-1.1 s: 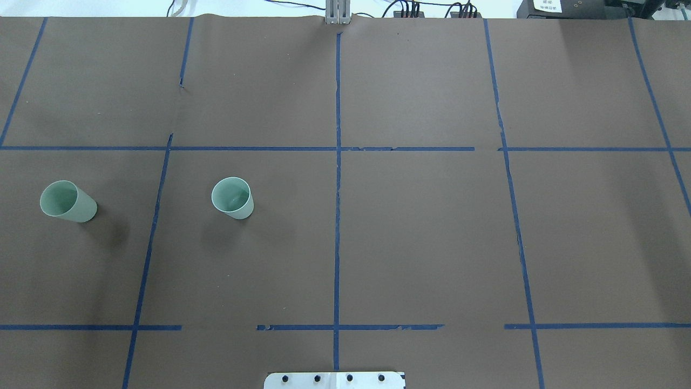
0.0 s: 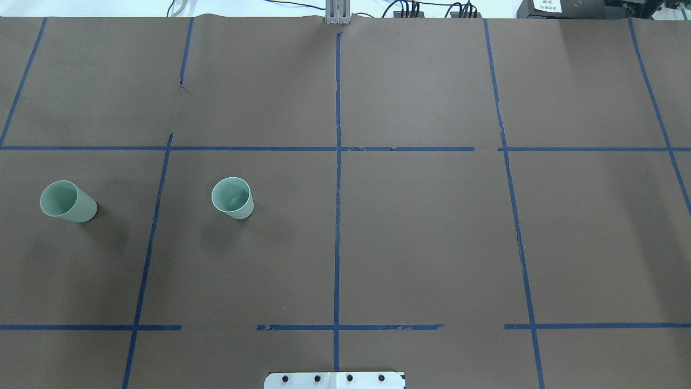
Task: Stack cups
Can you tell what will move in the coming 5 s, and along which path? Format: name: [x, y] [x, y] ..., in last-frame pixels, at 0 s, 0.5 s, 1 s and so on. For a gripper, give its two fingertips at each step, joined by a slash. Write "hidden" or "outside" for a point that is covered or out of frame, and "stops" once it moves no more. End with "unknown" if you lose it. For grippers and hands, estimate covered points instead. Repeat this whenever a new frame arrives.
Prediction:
pale green cup: [68, 202] [68, 202] [68, 202] [68, 202] [70, 201] [97, 180] [131, 150] [189, 150] [221, 175] [225, 183] [223, 182]
black robot gripper: outside outside [52, 177]/[9, 178] [57, 190]/[23, 192] [54, 200]/[49, 202] [79, 179]/[73, 182] [112, 150]/[106, 153] [170, 152]/[165, 155] [203, 178]/[198, 181] [207, 186]/[202, 190] [206, 184]/[201, 188]

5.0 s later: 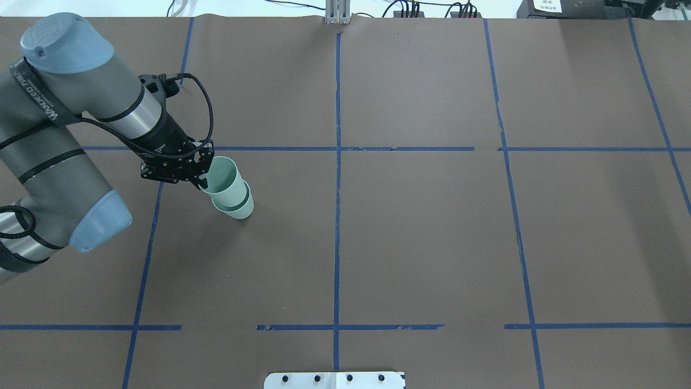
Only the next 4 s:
pale green cup: [223, 182] [230, 194] stops
black robot gripper: [206, 184]/[201, 188] [209, 182]/[194, 188] [215, 169]/[175, 184] [148, 151]/[100, 160] outside outside outside outside outside

